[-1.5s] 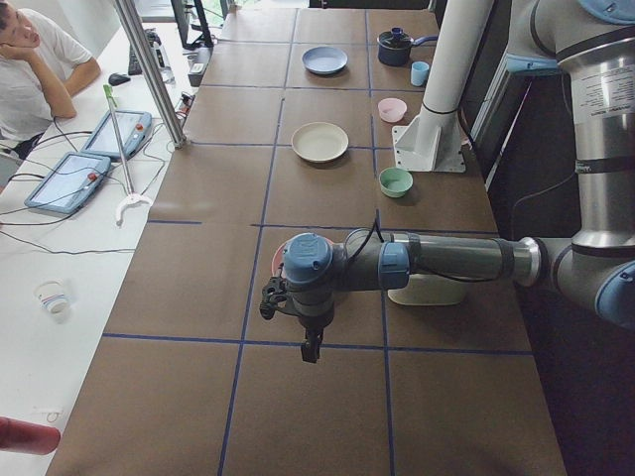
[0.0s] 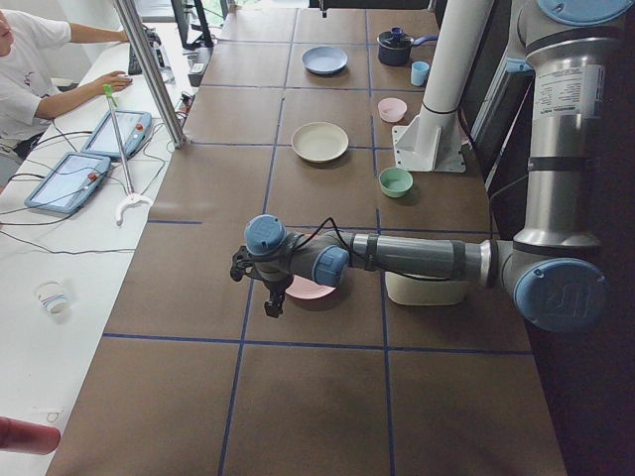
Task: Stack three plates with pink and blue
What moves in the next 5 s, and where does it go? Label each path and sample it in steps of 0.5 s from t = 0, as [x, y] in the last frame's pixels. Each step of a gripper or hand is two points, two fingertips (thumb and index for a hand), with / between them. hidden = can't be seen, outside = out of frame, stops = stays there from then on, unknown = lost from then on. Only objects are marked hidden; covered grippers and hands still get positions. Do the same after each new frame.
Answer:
pink plate: [309, 267] [309, 267] [309, 267] [310, 261] [305, 233] [290, 171] [306, 144] [319, 140] stops
left gripper: [272, 317]/[275, 311] [282, 314]/[285, 308] [293, 311]/[296, 304] [298, 304]/[301, 299] [294, 273]/[296, 269] [274, 200]/[276, 197] [291, 161]/[293, 158] [305, 152]/[307, 148] [301, 152]/[303, 146] [266, 200]/[268, 195] [237, 255]/[240, 250]
human hand on the left: [121, 85]/[132, 78] [121, 85]/[132, 78] [121, 85]/[132, 78] [121, 85]/[132, 78] [108, 75]/[116, 68] [70, 48]/[70, 41] [28, 36]/[22, 28] [7, 38]/[1, 30] [6, 43]/[0, 37] stops
human hand on the right: [138, 41]/[147, 39] [138, 41]/[147, 39] [138, 41]/[147, 39] [89, 70]/[95, 73] [48, 95]/[51, 101] outside [17, 35]/[9, 25] outside outside outside outside

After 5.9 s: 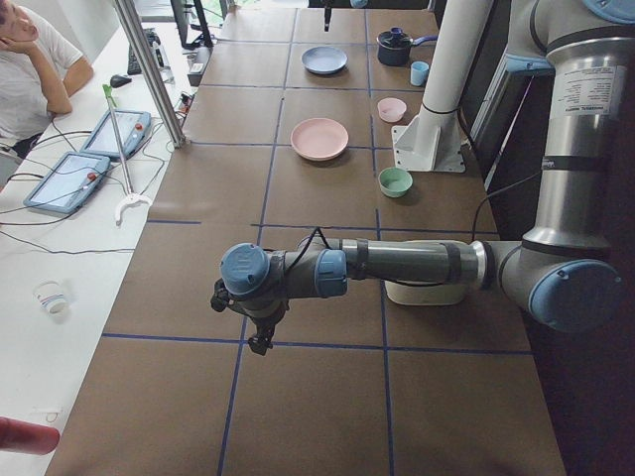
blue plate: [324, 59] [324, 59] [324, 59] [317, 64] [306, 70] [296, 76] [307, 108] [315, 129] [319, 137] stops
left gripper: [257, 354]/[264, 348] [268, 363]/[273, 355] stops
right gripper: [326, 31]/[326, 29] [324, 44]/[324, 41] [325, 50]/[325, 47] [319, 56]/[319, 53] [310, 61]/[310, 59] [301, 66]/[301, 64] [312, 95]/[312, 93] [319, 111]/[319, 108] [317, 111]/[318, 107] [297, 85]/[297, 82] outside

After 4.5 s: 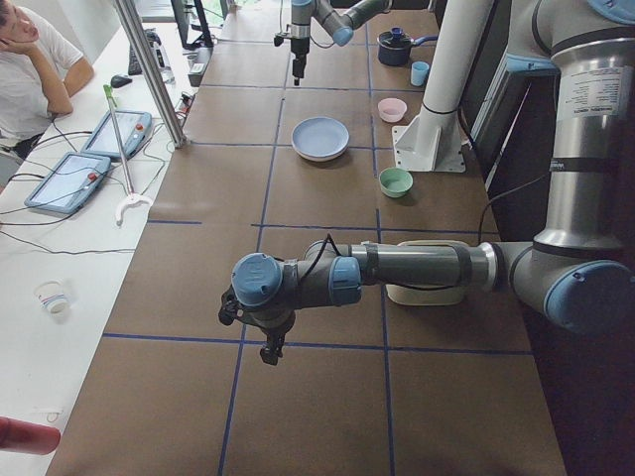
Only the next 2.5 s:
left gripper: [269, 364]/[274, 356] [271, 365]/[275, 357] [273, 366]/[275, 358] [276, 369]/[278, 360] [282, 372]/[284, 363] [283, 373]/[285, 364]

